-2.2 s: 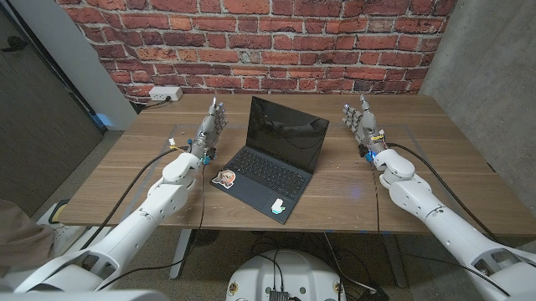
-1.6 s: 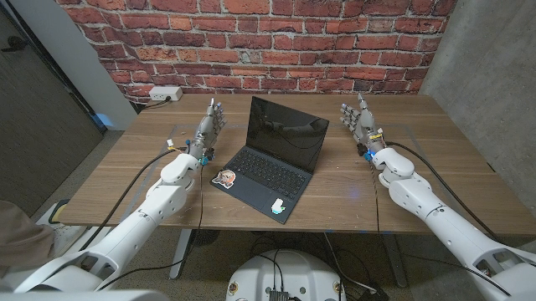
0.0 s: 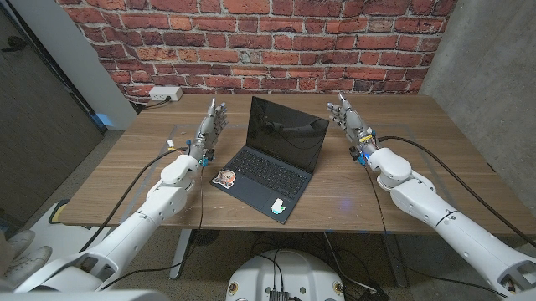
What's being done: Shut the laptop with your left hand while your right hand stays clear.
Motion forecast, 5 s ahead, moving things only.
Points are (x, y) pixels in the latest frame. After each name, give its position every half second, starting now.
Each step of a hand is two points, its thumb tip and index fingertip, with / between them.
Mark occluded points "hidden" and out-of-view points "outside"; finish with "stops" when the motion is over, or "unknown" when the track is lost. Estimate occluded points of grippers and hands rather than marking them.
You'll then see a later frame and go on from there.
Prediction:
left robot hand: (214, 100)/(224, 104) (217, 94)/(228, 100) (218, 89)/(229, 94) (222, 82)/(235, 88) (230, 80)/(241, 86) (237, 77)/(247, 83) (245, 76)/(254, 82) (252, 77)/(260, 82) (254, 76)/(261, 84) (252, 73)/(260, 83) (253, 70)/(260, 82)
right robot hand: (340, 94)/(328, 105) (344, 93)/(334, 103) (346, 95)/(338, 102) (347, 100)/(343, 104) (351, 103)/(347, 107) (356, 105)/(351, 109) (358, 108)/(352, 113) (362, 112)/(352, 120) (365, 118)/(351, 131) (358, 123)/(342, 141) (347, 128)/(331, 148)

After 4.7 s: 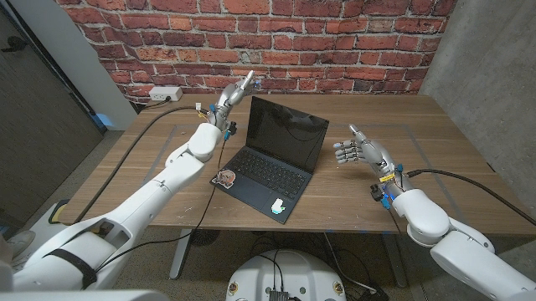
left robot hand: (252, 71)/(259, 82) (255, 69)/(260, 83) (255, 69)/(260, 83) (257, 70)/(260, 82) (262, 74)/(263, 83) (272, 79)/(269, 87) (276, 83)/(270, 91) (279, 88)/(270, 95) (282, 89)/(271, 95) stops
right robot hand: (351, 126)/(335, 145) (343, 130)/(327, 150) (340, 133)/(323, 153) (338, 135)/(322, 156) (339, 135)/(322, 156) (339, 135)/(322, 156) (339, 135)/(321, 156) (339, 135)/(321, 156) (339, 135)/(321, 157) (337, 138)/(320, 159) (333, 145)/(318, 166)

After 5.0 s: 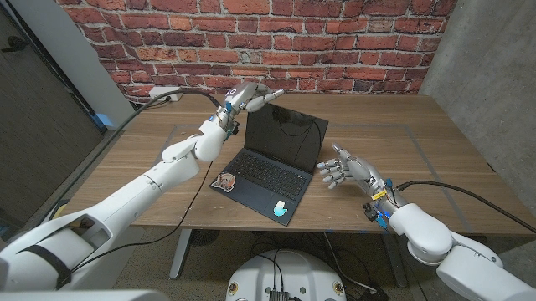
right robot hand: (333, 145)/(318, 166) (328, 157)/(314, 173) (321, 171)/(309, 181) (310, 188)/(303, 190) (302, 207)/(296, 201) (303, 212)/(291, 206) (304, 217)/(286, 210) (306, 220)/(285, 213) (305, 222)/(287, 217) (301, 219)/(287, 217) (297, 216)/(285, 215)

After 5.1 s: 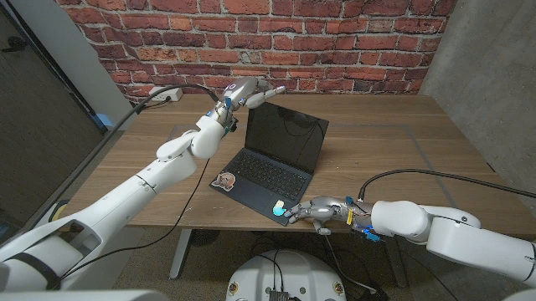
left robot hand: (285, 88)/(272, 91) (286, 89)/(273, 92) (286, 91)/(273, 92) (286, 91)/(274, 93) (287, 92)/(274, 94) (287, 92)/(274, 94) (288, 91)/(275, 94) (290, 93)/(277, 95) (291, 94)/(278, 96) (293, 95)/(278, 98) (293, 99)/(276, 101)

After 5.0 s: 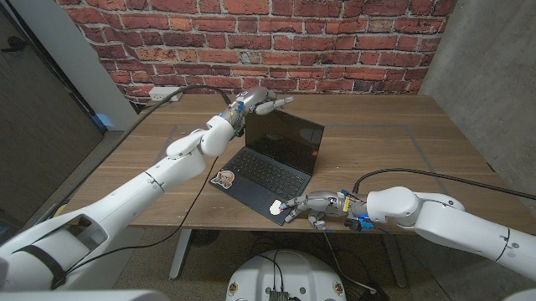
dark laptop with stickers: (270, 163) (269, 164) (268, 166) (267, 168) (265, 171) (264, 174) (263, 176) (261, 179) (260, 182) (258, 185) (257, 187)
left robot hand: (293, 99)/(276, 101) (293, 101)/(276, 104) (293, 104)/(276, 107) (293, 109)/(276, 112) (293, 115)/(276, 117) (292, 121)/(275, 123) (291, 126)/(274, 128) (289, 132)/(272, 133) (286, 136)/(268, 137) (283, 140)/(266, 143) (281, 145)/(263, 148)
right robot hand: (287, 217)/(280, 207) (290, 214)/(282, 204) (292, 211)/(285, 201) (294, 210)/(286, 201) (295, 210)/(287, 201) (295, 210)/(288, 202) (295, 211)/(288, 203) (295, 211)/(288, 204) (296, 212)/(289, 205) (297, 212)/(291, 205) (307, 210)/(301, 204)

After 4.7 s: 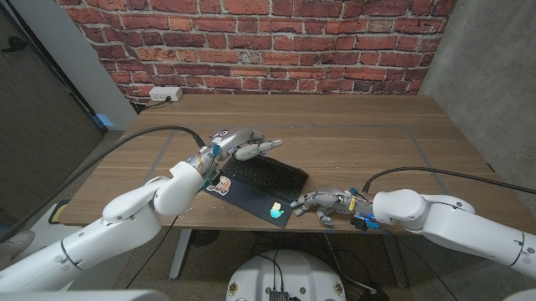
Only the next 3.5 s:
left robot hand: (282, 142)/(265, 145) (280, 147)/(262, 150) (277, 153)/(259, 155) (275, 158)/(257, 161) (273, 165)/(255, 170) (268, 170)/(253, 176) (264, 174)/(252, 181) (260, 150)/(255, 158)
right robot hand: (298, 212)/(291, 205) (313, 209)/(307, 203) (327, 207)/(323, 201) (335, 188)/(332, 180) (337, 165)/(335, 156) (335, 155)/(333, 145) (331, 147)/(330, 138) (329, 144)/(328, 135)

